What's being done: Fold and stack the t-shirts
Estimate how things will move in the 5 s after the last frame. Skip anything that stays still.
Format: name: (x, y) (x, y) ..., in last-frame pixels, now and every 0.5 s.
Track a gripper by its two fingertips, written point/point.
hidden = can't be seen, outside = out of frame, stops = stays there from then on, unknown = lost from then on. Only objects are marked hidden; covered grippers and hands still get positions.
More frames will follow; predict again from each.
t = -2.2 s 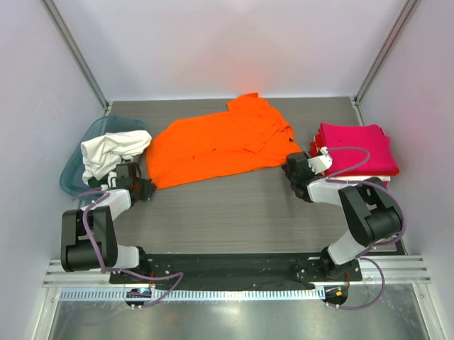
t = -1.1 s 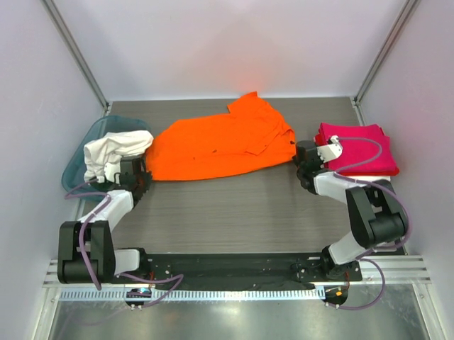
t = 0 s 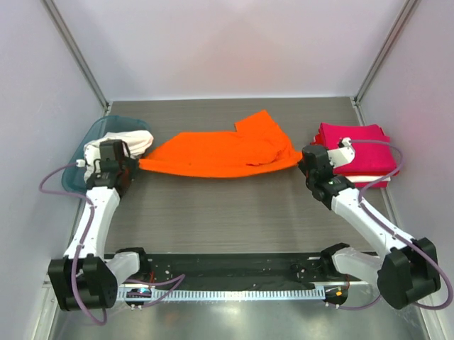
orange t-shirt: (227, 149) (231, 173) (231, 175) (232, 178) stops
robot's left gripper: (136, 165)/(136, 165) (145, 208)/(145, 208) (144, 207)/(144, 207) (144, 211)/(144, 210) (138, 209)/(145, 195) (139, 182)/(151, 168) (155, 174)/(169, 163) (155, 173)/(169, 163) (157, 167)/(170, 159) (167, 155)/(180, 149) (181, 155)/(183, 154)
robot's right gripper: (306, 159)/(307, 159) (313, 198)/(313, 198) (315, 203)/(315, 203) (317, 205)/(318, 208) (314, 191)/(322, 199) (251, 167)/(259, 169) (226, 169)/(229, 169) (230, 174)/(231, 174) (236, 175)/(237, 175) (226, 173)/(234, 173) (215, 162)/(222, 163)

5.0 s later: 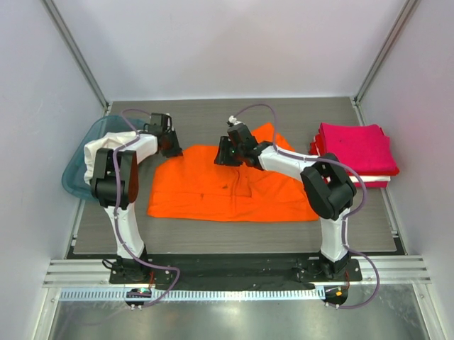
robot's left gripper: (181, 155)/(183, 154) (183, 155)/(183, 155) (195, 169)/(197, 169) (194, 173)/(206, 173) (181, 180)/(192, 176) (176, 180)/(187, 175) (181, 179)/(189, 174) (185, 173)/(188, 172) (171, 153)/(171, 153) (164, 149)/(164, 149) (159, 151)/(159, 151)
robot's right gripper: (215, 162)/(222, 163) (214, 168)/(220, 169) (229, 170)/(235, 172) (234, 164)/(241, 166) (234, 163)/(241, 166) (235, 163)/(241, 165) (236, 164)/(242, 166) (237, 164)/(243, 167) (245, 154)/(252, 157) (261, 124)/(269, 126) (263, 125)/(273, 127)

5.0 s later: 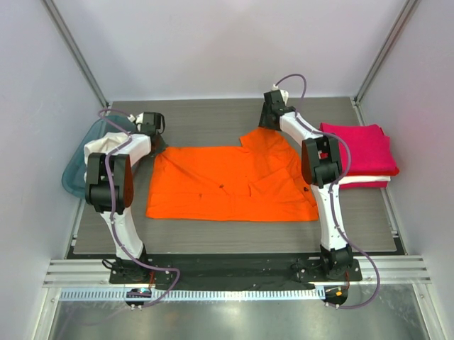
robot's left gripper: (159, 152)/(159, 151) (155, 151)/(163, 147) (155, 148)/(164, 143) (157, 146)/(166, 141) (161, 142)/(168, 138) (165, 139)/(165, 139) (165, 142)/(165, 142) (158, 136)/(158, 136) (157, 141)/(157, 141) (155, 145)/(155, 145) (154, 155)/(154, 155)
robot's right gripper: (263, 126)/(273, 128) (265, 122)/(274, 124) (274, 123)/(274, 123) (284, 122)/(284, 122) (283, 121)/(283, 121) (283, 121)/(283, 121) (289, 121)/(289, 121) (294, 123)/(294, 123) (301, 126)/(301, 126) (304, 146)/(304, 146) (308, 161)/(308, 161)

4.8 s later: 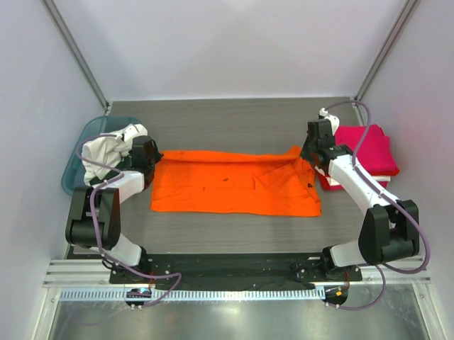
robot's left gripper: (154, 151)/(154, 151) (153, 154)/(153, 154) (154, 167)/(154, 167) (154, 170)/(154, 170) (154, 176)/(154, 176) (148, 168)/(153, 164) (209, 157)/(215, 155) (241, 150)/(246, 150) (238, 165)/(242, 164) (237, 165)/(240, 163) (245, 166)/(248, 165)
robot's right gripper: (307, 153)/(307, 153) (309, 171)/(309, 171) (309, 185)/(309, 185) (304, 194)/(304, 194) (300, 198)/(300, 198) (299, 193)/(310, 199) (301, 175)/(312, 181) (301, 169)/(305, 171) (306, 177)/(306, 177) (306, 177)/(313, 181) (276, 171)/(287, 174)

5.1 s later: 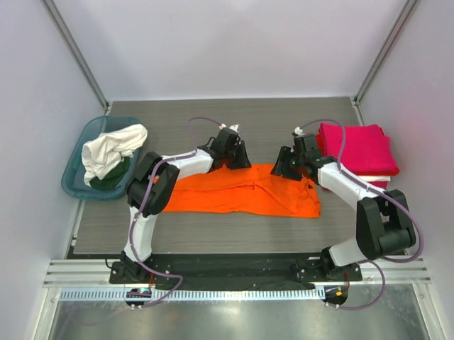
robot's left gripper: (246, 166)/(250, 165) (257, 165)/(261, 164) (261, 169)/(264, 168) (261, 169)/(264, 168) (261, 169)/(264, 168) (262, 167)/(265, 166) (256, 162)/(261, 161) (210, 151)/(214, 151) (172, 175)/(172, 175) (168, 177)/(168, 177) (179, 197)/(179, 197)
robot's right gripper: (272, 172)/(283, 175) (263, 178)/(272, 180) (258, 187)/(265, 189) (254, 192)/(261, 193) (258, 177)/(258, 177) (252, 189)/(252, 189) (259, 180)/(263, 180) (283, 191)/(283, 191) (292, 198)/(292, 198) (291, 201)/(291, 201) (284, 172)/(284, 172)

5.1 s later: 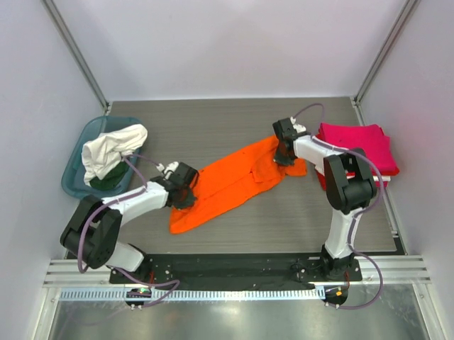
orange t-shirt: (235, 180) (247, 188) (251, 187) (253, 186) (253, 186) (253, 186) (253, 186) (253, 182) (245, 172) (241, 169) (241, 169)
robot's left gripper: (190, 204)/(190, 204) (233, 243)/(233, 243) (249, 238)/(249, 238) (221, 194)/(225, 192) (217, 173)/(225, 169) (217, 156)/(224, 151) (223, 137)/(225, 135) (225, 132)/(225, 132) (215, 122)/(217, 120) (204, 145)/(211, 138) (198, 208)/(206, 202)
robot's right gripper: (280, 164)/(280, 164) (268, 133)/(268, 133) (257, 127)/(263, 129) (262, 125)/(272, 128) (277, 148)/(288, 152) (270, 148)/(279, 153) (271, 141)/(272, 141) (270, 138)/(270, 138) (264, 126)/(269, 130) (268, 149)/(275, 154) (265, 208)/(272, 211)

